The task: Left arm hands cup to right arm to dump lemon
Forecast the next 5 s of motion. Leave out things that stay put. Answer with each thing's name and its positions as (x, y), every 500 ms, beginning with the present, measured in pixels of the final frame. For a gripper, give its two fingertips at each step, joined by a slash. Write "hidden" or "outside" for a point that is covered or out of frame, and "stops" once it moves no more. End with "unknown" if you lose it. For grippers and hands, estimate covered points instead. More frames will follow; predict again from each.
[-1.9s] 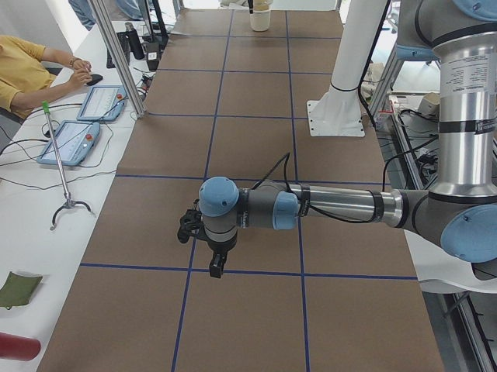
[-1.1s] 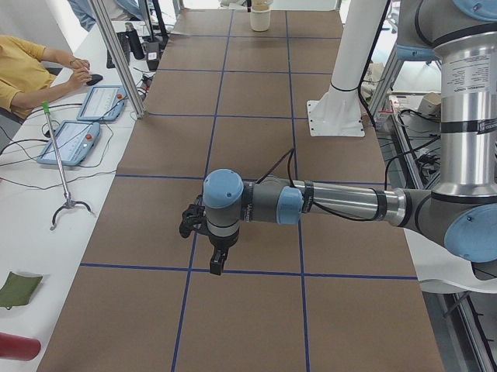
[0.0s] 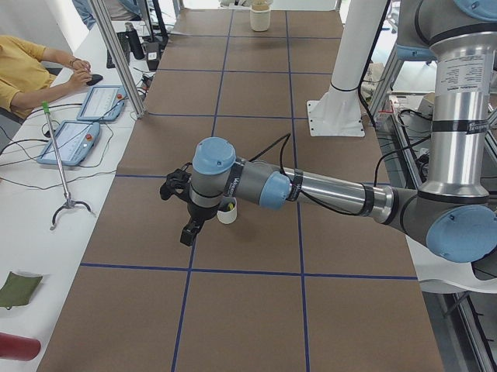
white cup: (226, 210) (226, 210) (226, 210) (226, 210) (226, 210) (226, 210) (223, 203) (218, 189) (211, 170) (198, 139) (187, 109)
robot's left gripper: (189, 242)/(205, 218) (192, 225)/(206, 203) (212, 218)/(219, 196) (220, 216)/(224, 195) (222, 222)/(226, 203) (221, 218)/(224, 209) (222, 212)/(222, 212) (225, 197)/(225, 196) (202, 172)/(202, 172) (188, 142)/(188, 142) (188, 114)/(188, 113)
robot's right gripper: (237, 7)/outside (235, 10)/(230, 2) (234, 17)/(229, 10) (234, 19)/(229, 12) (235, 19)/(229, 12) (235, 19)/(229, 12) (235, 19)/(229, 13) (233, 19)/(227, 12) (223, 18)/(215, 12) (211, 27)/(202, 20) (205, 51)/(196, 40)

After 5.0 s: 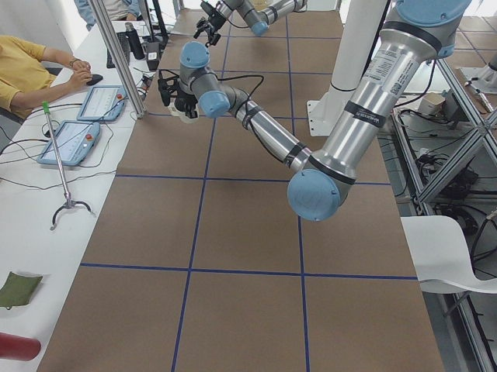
white cup: (186, 111) (193, 93) (198, 86) (203, 80) (207, 78) (210, 78) (213, 77) (215, 75) (217, 74) (219, 72) (221, 71)
robot's left gripper: (188, 116)/(188, 115) (196, 96)/(196, 95) (206, 88)/(205, 87) (210, 84)/(209, 83) (217, 80)/(216, 79) (218, 80)/(218, 80) (221, 79)/(221, 78) (223, 78)/(222, 77) (225, 77)/(224, 76) (228, 74)/(228, 73) (229, 74)/(229, 73)
robot's right gripper: (205, 49)/(196, 39) (207, 64)/(200, 52) (216, 73)/(207, 60) (223, 78)/(212, 64) (228, 81)/(218, 67) stops

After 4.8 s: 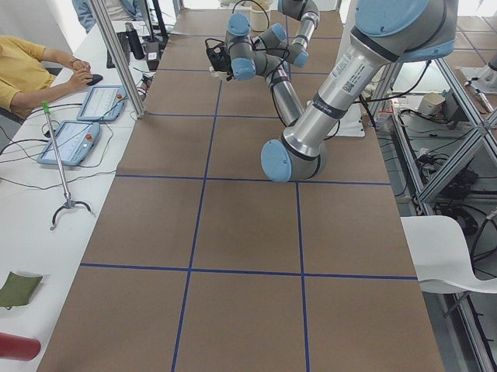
white cup: (221, 71) (221, 71) (221, 71) hidden hidden hidden (228, 23) (240, 14) (249, 9) (256, 5) (258, 3)
robot's left gripper: (229, 74)/(229, 73) (230, 76)/(229, 71) (224, 81)/(218, 63) (211, 108)/(210, 89) (200, 148)/(206, 130) (189, 180)/(200, 162) (181, 199)/(193, 180) stops
robot's right gripper: (227, 81)/(217, 67) (227, 82)/(219, 69) (227, 81)/(219, 70) (216, 74)/(211, 64) (211, 65)/(208, 55) (219, 48)/(217, 40) (231, 34)/(229, 27) (242, 26)/(240, 21) (251, 18)/(248, 16) (259, 9)/(257, 11) (265, 1)/(264, 7)

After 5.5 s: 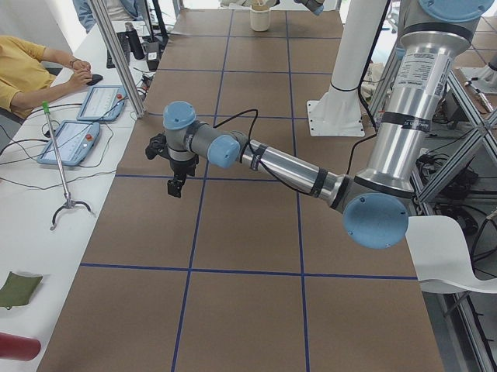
robot's right gripper: outside/(266, 6) outside/(265, 5) outside/(262, 1) outside outside outside outside outside outside outside outside

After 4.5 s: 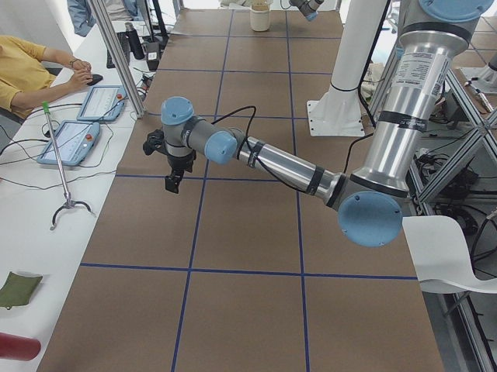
white cup: (259, 1) (259, 1) (259, 1) (259, 1) (259, 1) hidden hidden hidden hidden (258, 4) (244, 9)
robot's right gripper: outside outside outside outside outside outside outside outside (269, 6)/(265, 1) (262, 11)/(258, 4) (251, 13)/(247, 5)

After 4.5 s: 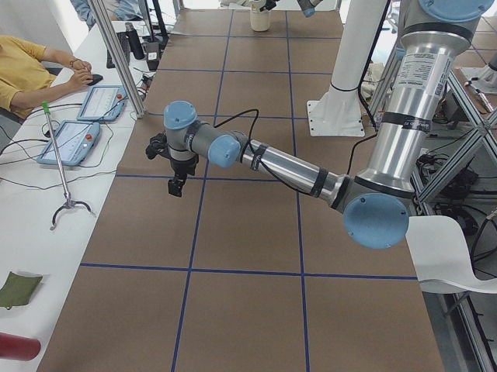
white cup: (258, 4) (242, 10) (227, 16) (211, 21) hidden hidden hidden hidden hidden (207, 77) (207, 77)
robot's left gripper: (179, 195)/(191, 176) (179, 196)/(192, 177) (180, 198)/(193, 178) (179, 192)/(190, 173) (179, 160)/(188, 141) (190, 119)/(192, 100) (196, 99)/(196, 81) (200, 92)/(197, 74) (209, 89)/(205, 73) (212, 85)/(209, 76) (215, 84)/(213, 76)
robot's right gripper: (261, 11)/(257, 4) (249, 12)/(246, 5) (231, 15)/(227, 6) (214, 35)/(209, 26) (211, 60)/(205, 51) (211, 70)/(205, 60) (207, 79)/(202, 69) (211, 86)/(204, 74) stops

